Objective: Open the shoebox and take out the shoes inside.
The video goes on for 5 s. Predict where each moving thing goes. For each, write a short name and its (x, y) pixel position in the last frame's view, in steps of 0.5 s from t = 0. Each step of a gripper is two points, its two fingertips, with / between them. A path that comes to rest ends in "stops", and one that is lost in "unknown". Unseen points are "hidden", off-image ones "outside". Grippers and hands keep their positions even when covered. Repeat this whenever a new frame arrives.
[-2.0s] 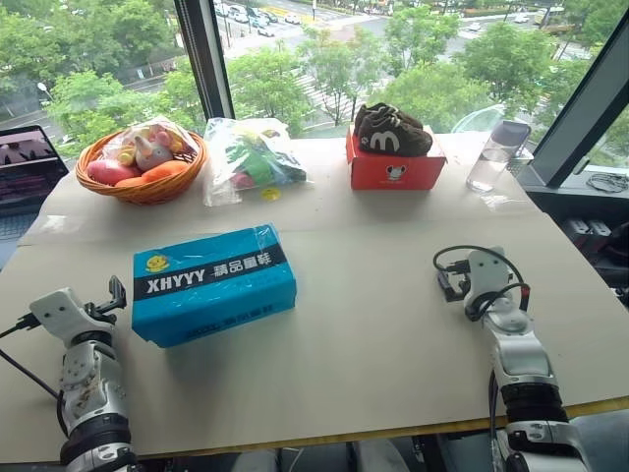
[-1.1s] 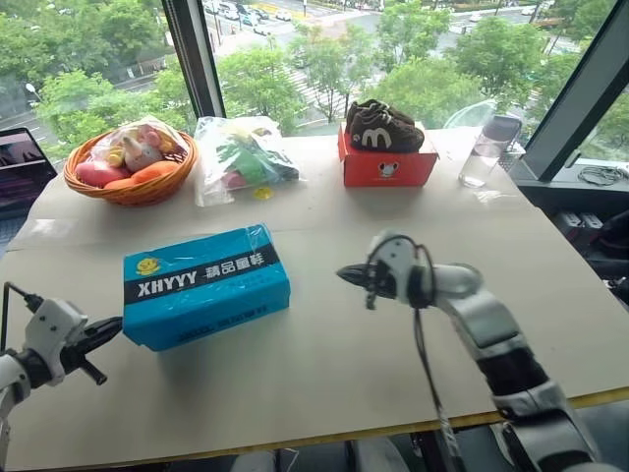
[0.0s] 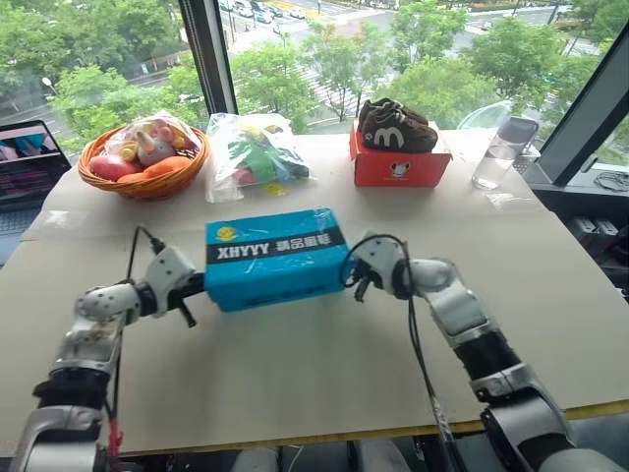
blue shoebox: (278, 259) (306, 259) (310, 267) (317, 268) (318, 268) (317, 261) (314, 256) (314, 254) (310, 253) (305, 255) (304, 255)
left gripper: (216, 277)/(217, 281) (245, 278)/(246, 282) (238, 298)/(239, 302) (226, 307)/(227, 311) (243, 301)/(244, 304) (237, 317)/(238, 321) (242, 320)/(244, 323) (253, 315)/(254, 318) (257, 307)/(258, 311) (238, 286)/(239, 289) (200, 252)/(201, 256)
right gripper: (344, 267)/(345, 264) (372, 275)/(373, 271) (382, 290)/(383, 286) (405, 304)/(406, 300) (373, 324)/(375, 321) (348, 296)/(350, 292) (332, 249)/(334, 245) (314, 189)/(317, 185) (312, 183)/(318, 174) (286, 250)/(306, 224) (280, 265)/(300, 245)

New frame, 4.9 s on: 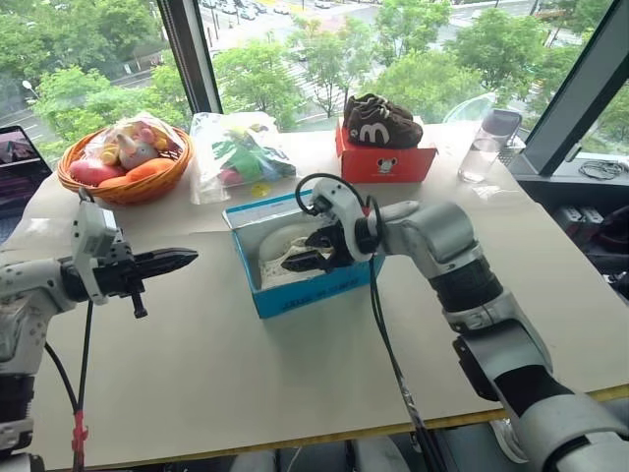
blue shoebox: (305, 255) (301, 255) (302, 256) (303, 256) (296, 256) (291, 257) (288, 259) (286, 259) (286, 254) (290, 242) (298, 225)
cream patterned shoe: (308, 269) (304, 270) (304, 269) (305, 268) (298, 269) (294, 269) (292, 270) (291, 270) (294, 249) (302, 217) (307, 184)
cream patterned shoe: (304, 246) (302, 246) (301, 246) (301, 246) (294, 247) (290, 248) (287, 249) (286, 249) (286, 243) (291, 238) hidden
left gripper: (197, 252)/(198, 256) (213, 255)/(214, 259) (232, 270)/(233, 274) (245, 281)/(246, 285) (248, 278)/(248, 283) (249, 273)/(250, 278) (251, 272)/(251, 276) (251, 271)/(251, 275) (249, 274)/(250, 278) (241, 283)/(242, 287) (245, 284)/(246, 288)
right gripper: (281, 265)/(304, 243) (273, 266)/(283, 256) (281, 259)/(286, 254) (292, 258)/(296, 252) (276, 255)/(280, 249) (274, 249)/(279, 244) (277, 247)/(280, 243) (278, 247)/(281, 242) (286, 217)/(289, 213) (304, 181)/(307, 177) (314, 139)/(316, 135)

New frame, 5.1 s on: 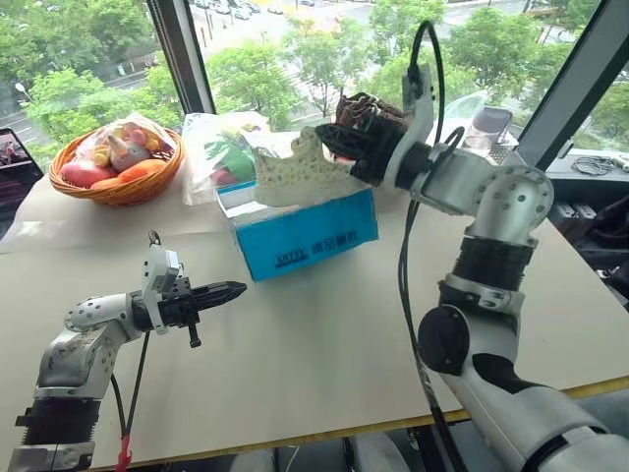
blue shoebox: (300, 222) (314, 252) (310, 253) (303, 252) (317, 250) (315, 250) (313, 253) (310, 255) (309, 254) (310, 252) (313, 251)
cream patterned shoe: (309, 177) (337, 150) (486, 243) (476, 250) (491, 255) stops
cream patterned shoe: hidden (326, 255) (322, 255) (317, 254) (331, 252) (330, 252) (328, 252) (326, 251) (321, 247) (343, 214) (386, 165)
left gripper: (246, 284)/(247, 288) (247, 285)/(247, 289) (248, 287)/(249, 291) (251, 286)/(251, 290) (256, 285)/(256, 289) (260, 286)/(261, 290) stops
right gripper: (316, 131)/(318, 127) (349, 106)/(353, 101) (480, 223)/(485, 218) (398, 201)/(423, 183) (332, 230)/(343, 220) (334, 260)/(339, 254) (330, 265)/(336, 259) (331, 256)/(336, 250) (327, 247)/(331, 242) (350, 212)/(354, 207) (397, 163)/(402, 157)

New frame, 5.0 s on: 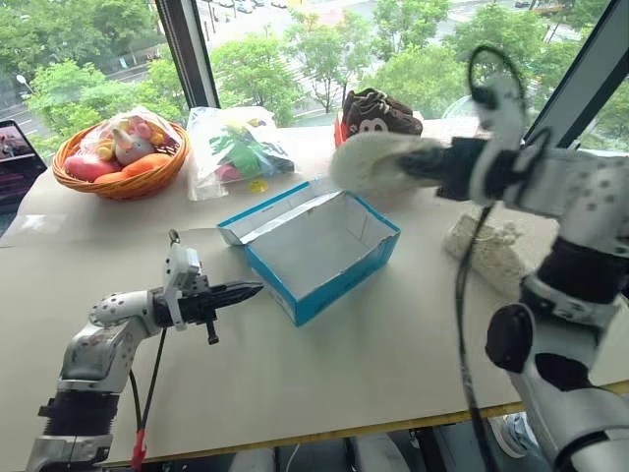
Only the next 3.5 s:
cream patterned shoe: (489, 256) (484, 256) (488, 256) (486, 252) (490, 252) (489, 252) (497, 254) (505, 250)
cream patterned shoe: (386, 165) (447, 210) (450, 263) (477, 294) (482, 287) (483, 288) (489, 286) (489, 278)
left gripper: (262, 283)/(262, 287) (268, 287)/(268, 291) (267, 289)/(268, 293) (269, 290)/(270, 294) (271, 289)/(271, 293) (265, 285)/(266, 289) (231, 270)/(233, 273) (160, 259)/(164, 259)
right gripper: (397, 163)/(402, 157) (444, 211)/(449, 206) (441, 255)/(462, 219) (474, 279)/(483, 272) (495, 248)/(476, 226) (461, 268)/(474, 259) (427, 312)/(459, 292) (433, 294)/(455, 280)

